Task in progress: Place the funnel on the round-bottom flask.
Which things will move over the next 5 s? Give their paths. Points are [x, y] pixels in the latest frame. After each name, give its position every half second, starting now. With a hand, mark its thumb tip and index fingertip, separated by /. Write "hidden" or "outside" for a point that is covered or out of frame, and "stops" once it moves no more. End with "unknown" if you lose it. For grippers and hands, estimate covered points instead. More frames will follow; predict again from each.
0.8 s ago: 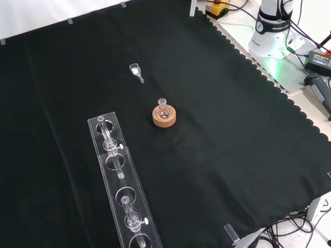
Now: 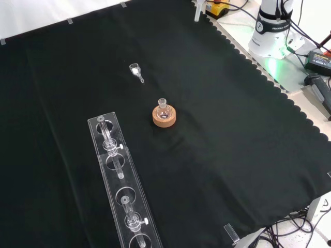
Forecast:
translucent plastic funnel: [199, 6] [186, 28] [172, 51] [160, 66] [158, 77] [159, 80] [159, 81] [158, 85] [157, 88] [157, 90] [160, 92]
white and black robot hand: outside outside [184, 61]/[151, 54] [170, 76]/[139, 68] [169, 88]/[139, 81] [169, 91]/[139, 85] [169, 93]/[140, 86] [167, 97]/[140, 90] [165, 99]/[138, 92] [165, 101]/[138, 94] [170, 103]/[142, 98]

